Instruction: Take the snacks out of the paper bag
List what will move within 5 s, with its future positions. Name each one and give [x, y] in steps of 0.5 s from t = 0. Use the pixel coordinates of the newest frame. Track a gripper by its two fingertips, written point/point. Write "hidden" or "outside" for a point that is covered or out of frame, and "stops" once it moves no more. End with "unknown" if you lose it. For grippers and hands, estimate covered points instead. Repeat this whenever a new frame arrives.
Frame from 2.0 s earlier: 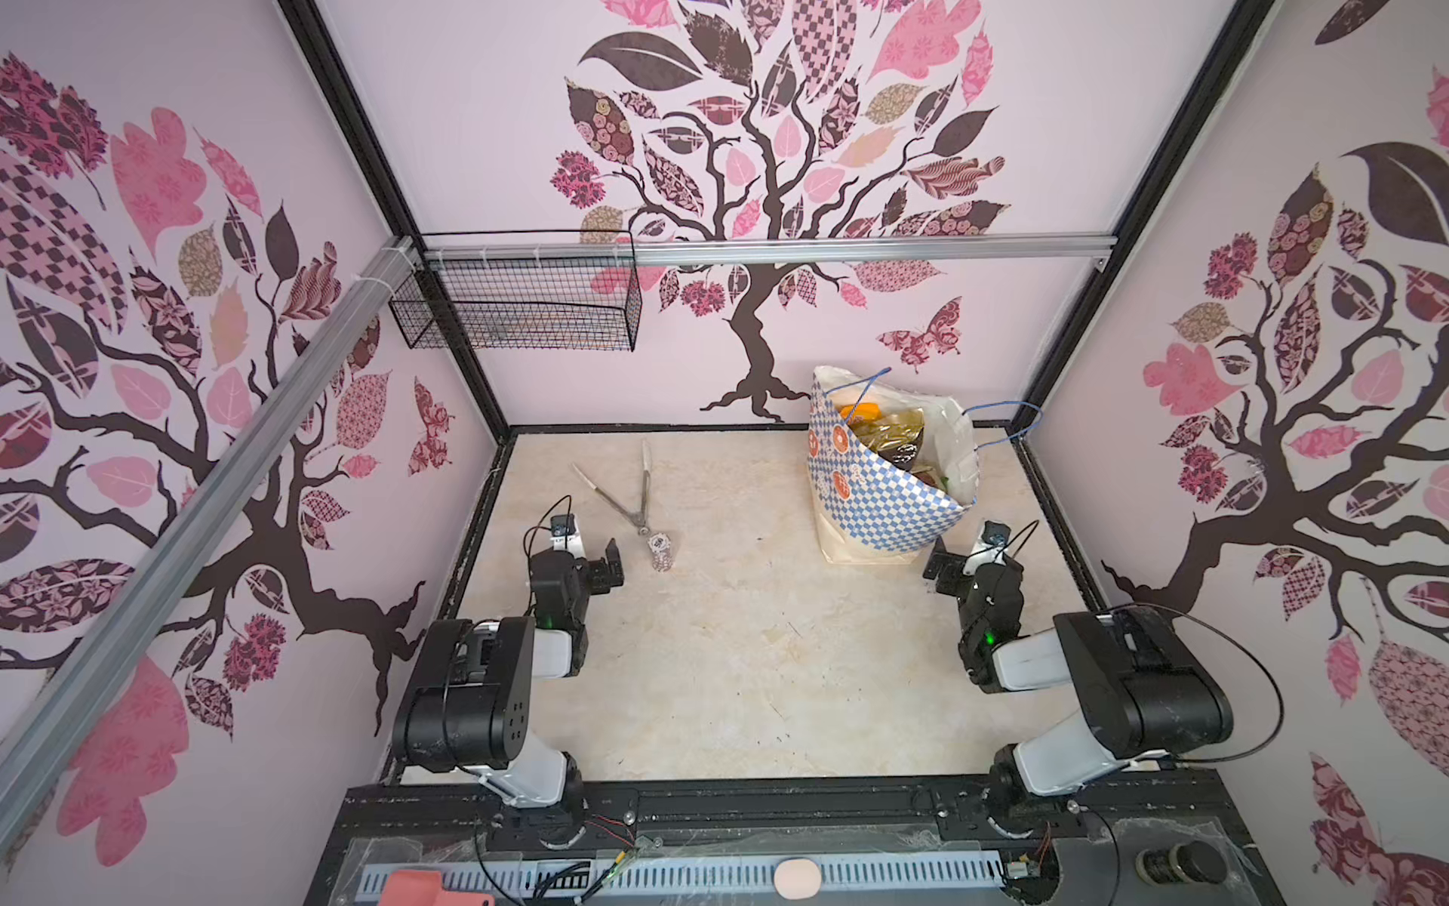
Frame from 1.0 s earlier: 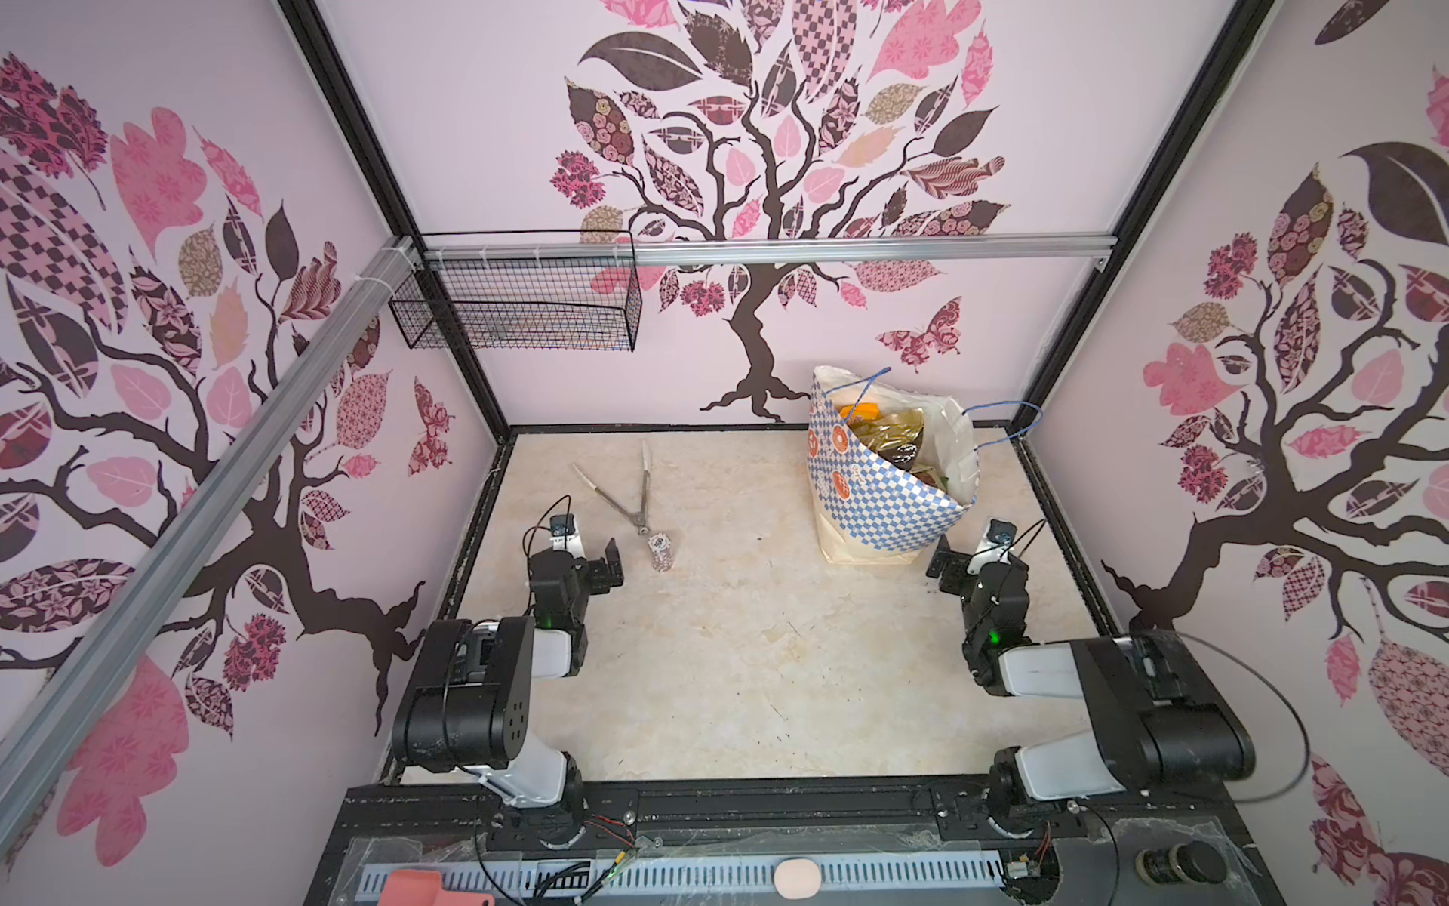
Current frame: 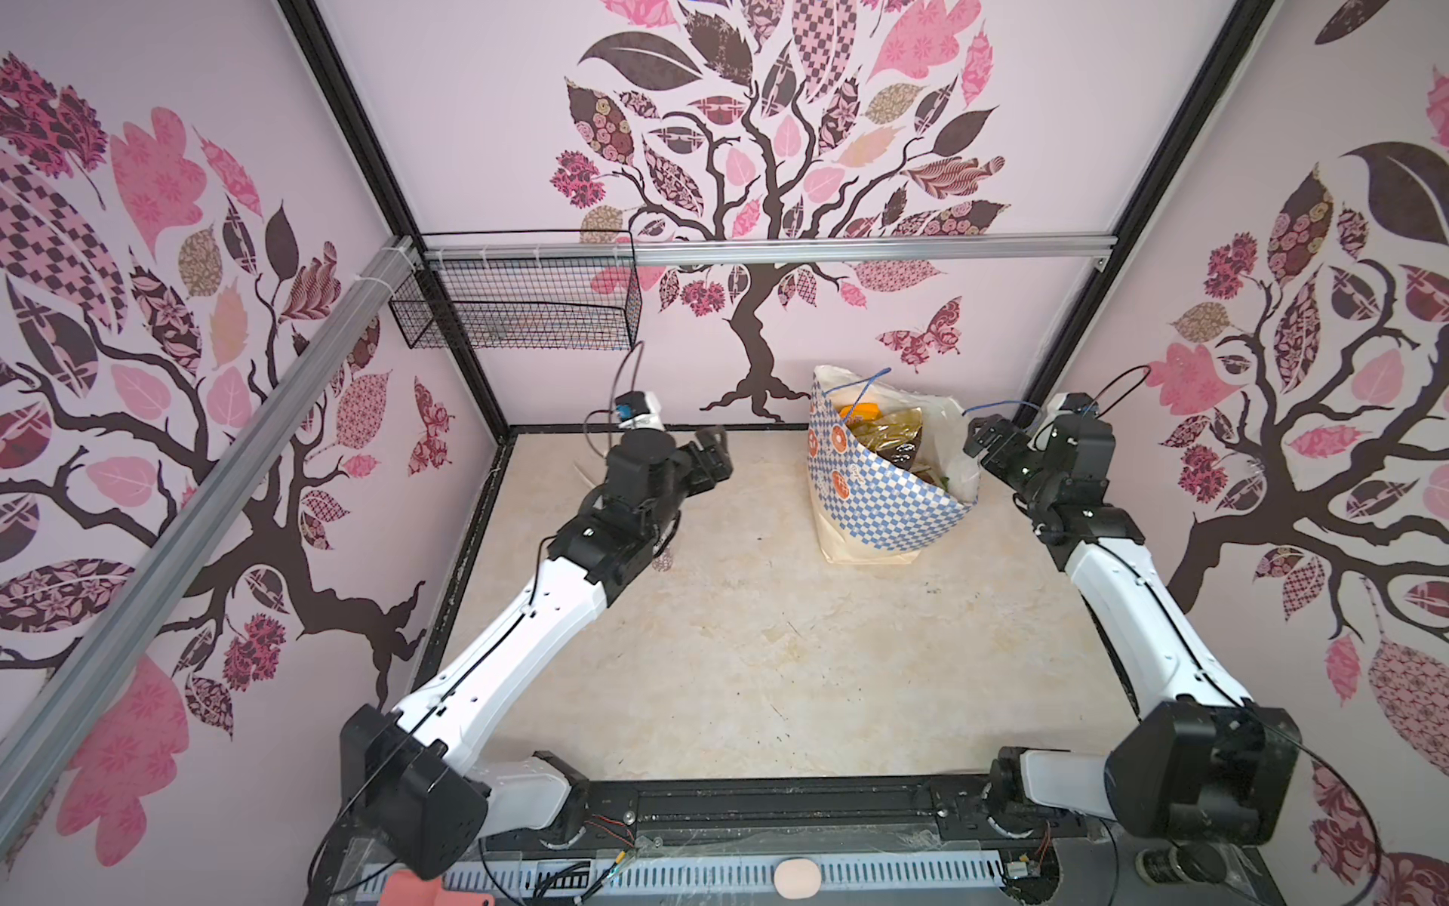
blue checkered paper bag: [888, 467] [888, 467] [885, 467] [871, 472] [811, 529] [775, 565] stops
gold and red snack pouch: [897, 448] [897, 448] [892, 448] [870, 455] [802, 514] [767, 549] stops
yellow-orange snack pouch: [863, 419] [863, 419] [861, 419] [844, 426] [773, 480] [737, 517] stops
robot's left gripper: [673, 450]/[722, 431] [802, 429]/[849, 416] [820, 439]/[851, 430] [816, 440]/[818, 439] [746, 513]/[748, 513] [684, 540]/[706, 537] [670, 526]/[712, 568] [695, 555]/[733, 622] [680, 552]/[722, 621] stops
robot's right gripper: [971, 422]/[1015, 453] [939, 432]/[975, 457] [937, 440]/[962, 459] [933, 456]/[942, 463] [882, 516]/[892, 523] [884, 507]/[912, 523] [833, 479]/[872, 474] [785, 523]/[833, 517] [754, 544]/[799, 538] [764, 549]/[771, 548] [769, 535]/[776, 534]

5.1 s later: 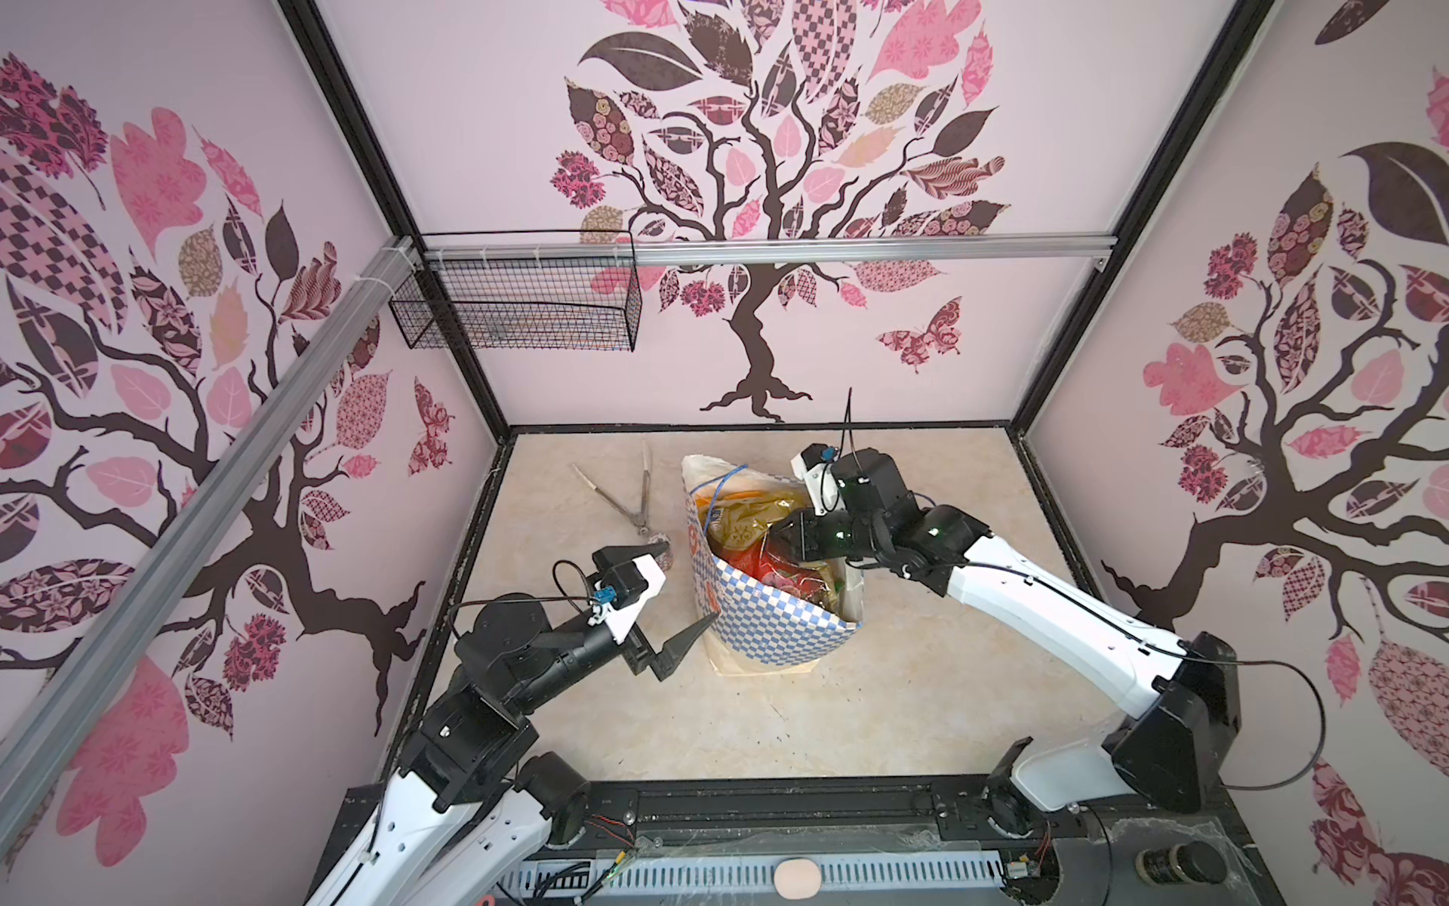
gold and red snack pouch: [774, 550] [779, 541] [790, 513] [820, 457] [930, 440] [1003, 470] [984, 516] [969, 555] [908, 538] [904, 566] [916, 586]
robot's right gripper: [772, 530]/[778, 529] [784, 510]/[791, 509] [791, 472]/[797, 471] [821, 412]/[828, 411] [930, 384]/[940, 384] [1054, 431]/[1066, 433] [1005, 476]/[1015, 478] [968, 515]/[971, 520] [930, 497]/[930, 501] [922, 536]/[926, 542] [927, 544]/[958, 584]

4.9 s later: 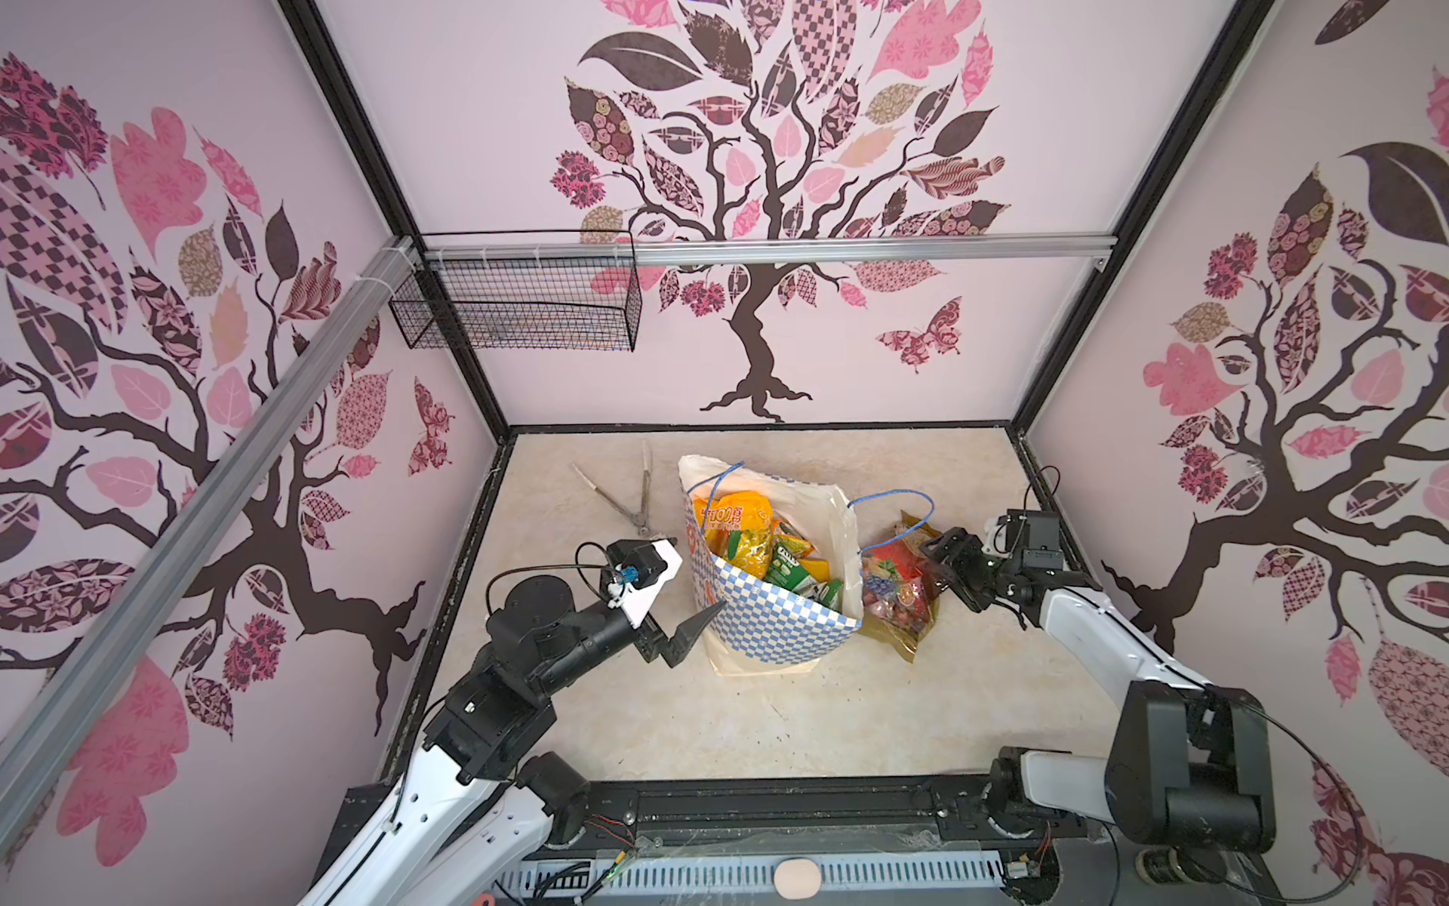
yellow-orange snack pouch: [738, 530] [738, 530] [738, 530] [738, 530] [738, 530] [738, 532] [740, 531] [743, 530] [755, 523] [768, 513] [787, 495]
robot's right gripper: [922, 545]/[946, 578] [967, 481]/[1000, 520] [869, 437]/[905, 451] [753, 510]/[801, 500] [740, 524]/[789, 511] [724, 520]/[772, 505] [738, 512]/[754, 508] [747, 508]/[749, 508] [758, 494]/[760, 494] [778, 475]/[780, 475] [798, 461]/[800, 460]

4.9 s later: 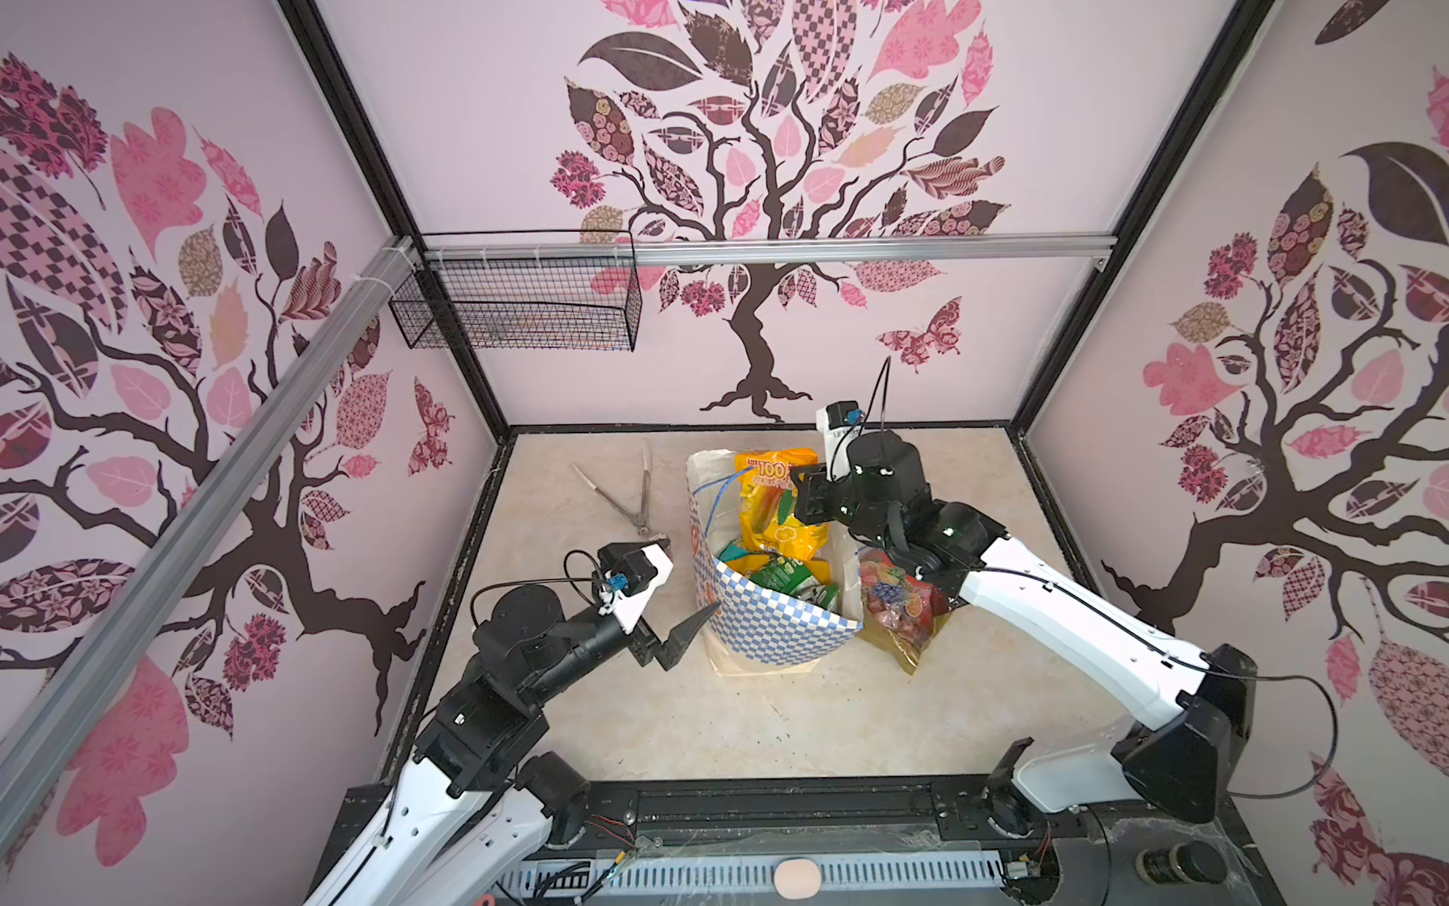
yellow-orange snack pouch: [781, 507] [808, 446] [915, 401] [976, 448] [915, 476] [874, 498] [876, 506] stops
robot's left gripper: [675, 545]/[721, 605] [677, 546]/[722, 607] [699, 546]/[741, 607] [773, 503]/[826, 548] [803, 485]/[863, 520] [809, 485]/[868, 519] [797, 483]/[858, 515] [801, 487]/[861, 514] [789, 480]/[840, 501] [760, 543]/[804, 563] [743, 568]/[789, 586]
robot's right gripper: [794, 469]/[796, 469] [831, 414]/[834, 414] [979, 356]/[981, 357] [1001, 416]/[1002, 418] [930, 444]/[931, 446] [885, 469]/[886, 470] [879, 482]/[897, 507] [930, 407]/[956, 439] [939, 445]/[966, 457] [862, 529]/[896, 522] [825, 540]/[869, 530]

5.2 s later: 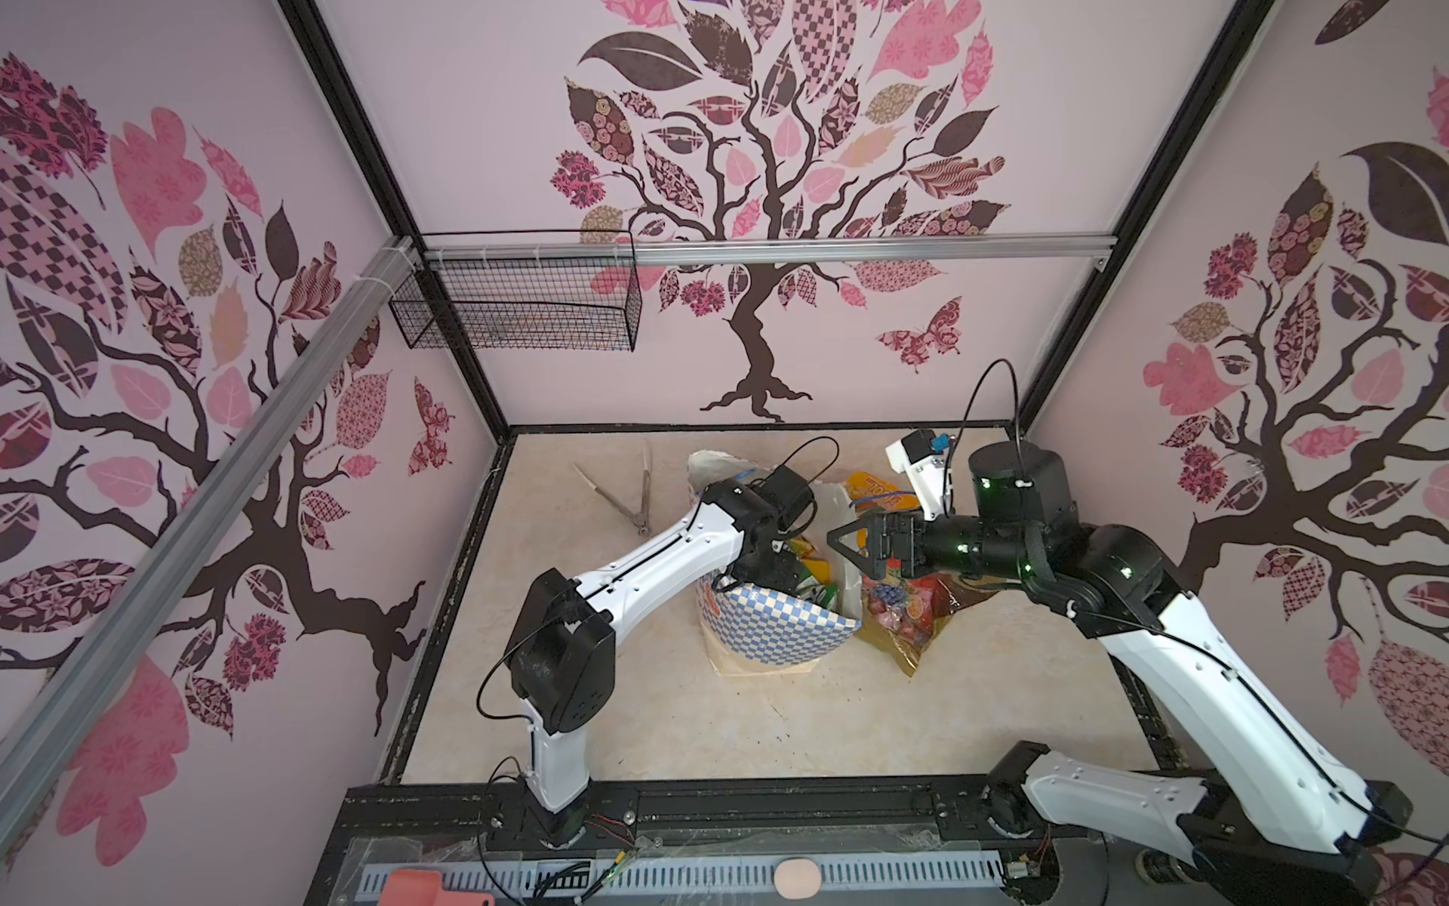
green and white snack packet: [788, 580] [790, 580] [790, 580] [786, 578] [786, 578] [786, 579] [785, 579] [784, 578] [781, 575] [772, 560] [773, 541]
robot's left gripper: [738, 574]/[784, 592] [738, 593]/[770, 606] [756, 585]/[758, 586] [762, 543]/[764, 543] [754, 555]/[795, 571] [747, 567]/[797, 588] [749, 573]/[793, 593] [771, 581]/[778, 585] [767, 577]/[773, 580] [760, 542]/[767, 546] [768, 519]/[774, 522]

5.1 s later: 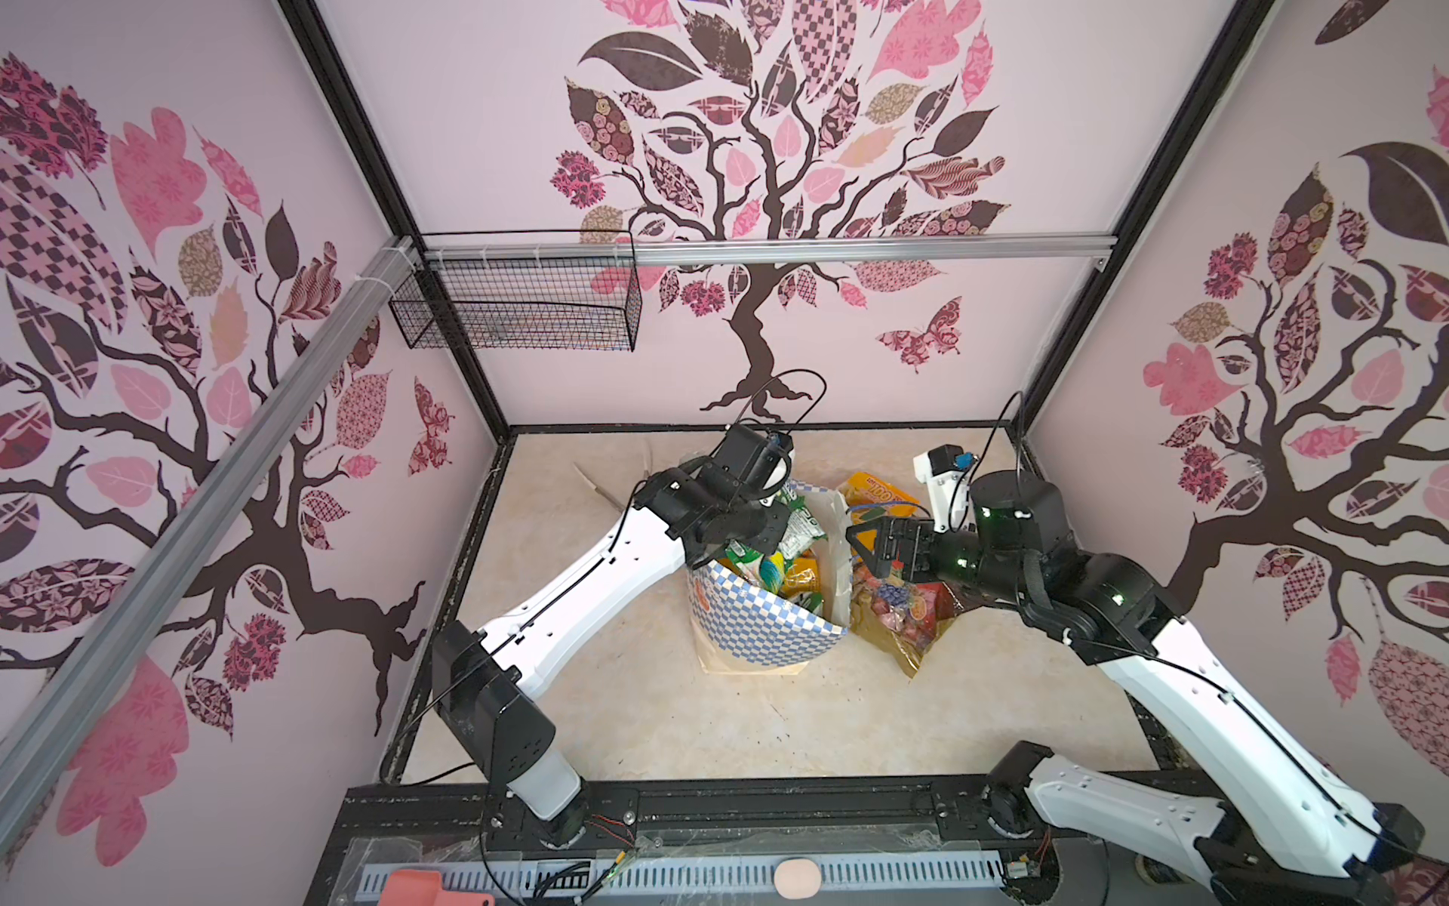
green and white snack packet: [774, 537] [784, 509] [705, 514] [627, 563] [622, 599] [629, 615] stops
robot's left gripper: [767, 517]/[774, 520] [787, 482]/[794, 486] [704, 473]/[713, 477] [600, 555]/[609, 554] [614, 592]/[620, 589] [612, 613]/[618, 609] [595, 610]/[620, 587] [599, 509]/[634, 498] [694, 518]/[738, 542] [686, 486]/[725, 501] [652, 482]/[686, 485]
robot's right gripper: [847, 533]/[898, 532] [847, 529]/[898, 530] [857, 515]/[903, 514] [849, 519]/[896, 517] [853, 532]/[903, 529] [859, 532]/[909, 527] [861, 536]/[912, 532] [825, 519]/[874, 513] [777, 519]/[828, 512] [756, 547]/[806, 543] [747, 571]/[799, 564]

